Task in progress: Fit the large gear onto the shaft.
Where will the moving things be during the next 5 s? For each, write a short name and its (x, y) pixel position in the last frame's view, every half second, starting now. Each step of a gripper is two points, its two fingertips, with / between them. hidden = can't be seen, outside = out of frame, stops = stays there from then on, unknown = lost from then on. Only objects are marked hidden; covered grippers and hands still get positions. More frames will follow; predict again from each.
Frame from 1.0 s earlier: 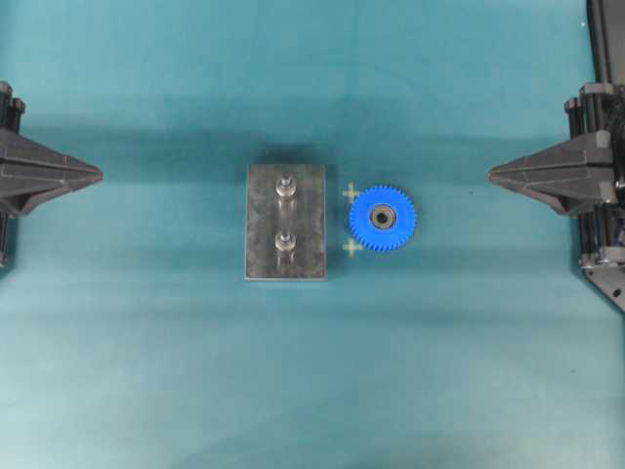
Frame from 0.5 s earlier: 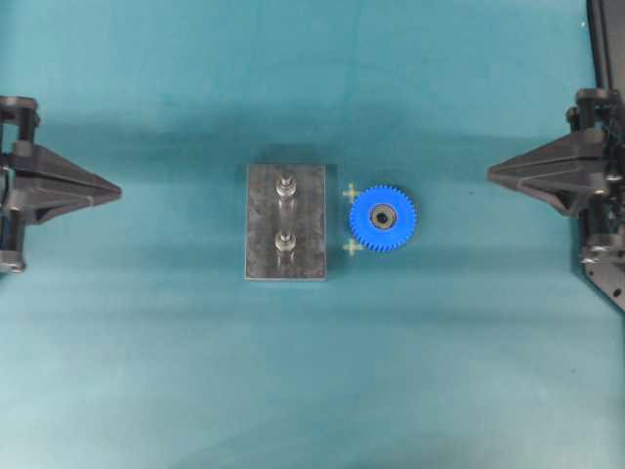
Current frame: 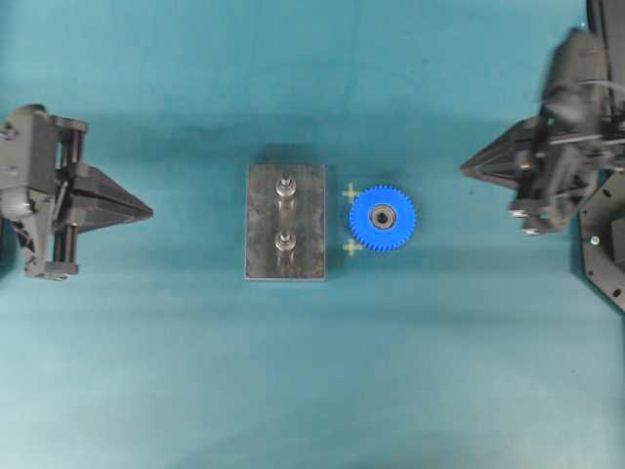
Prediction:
large blue gear: (383, 218) (383, 218) (383, 218) (383, 218) (383, 218) (381, 216) (372, 207) (361, 197) (302, 173) (295, 173) (288, 174)
robot's left gripper: (157, 214)/(157, 216) (164, 218)/(164, 220) (169, 218)/(169, 221) (169, 221)/(169, 224) stops
robot's right gripper: (467, 171)/(467, 170) (425, 181)/(426, 179) (390, 216)/(408, 169) (380, 220)/(399, 174) (377, 222)/(395, 176) (379, 221)/(394, 182) (383, 214)/(393, 188) (363, 194)/(374, 167) (297, 168)/(309, 139) (288, 169)/(299, 141) (288, 169)/(299, 141)

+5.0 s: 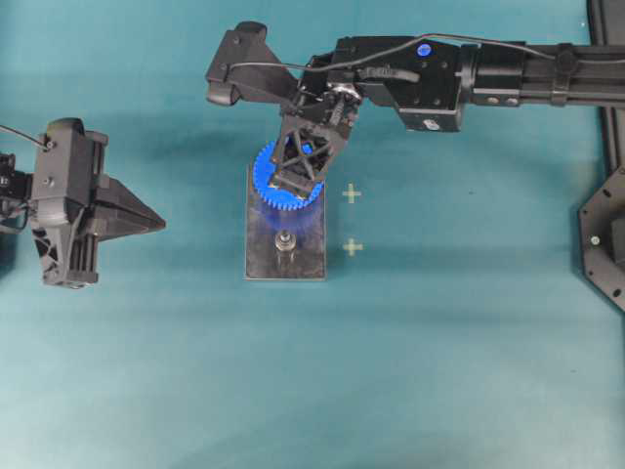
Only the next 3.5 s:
robot's right gripper: (288, 169)/(299, 141) (282, 170)/(294, 143) (287, 174)/(298, 146) (277, 176)/(294, 135) (284, 183)/(300, 143) (305, 192)/(320, 152) (287, 189)/(302, 148) (264, 197)/(277, 156)

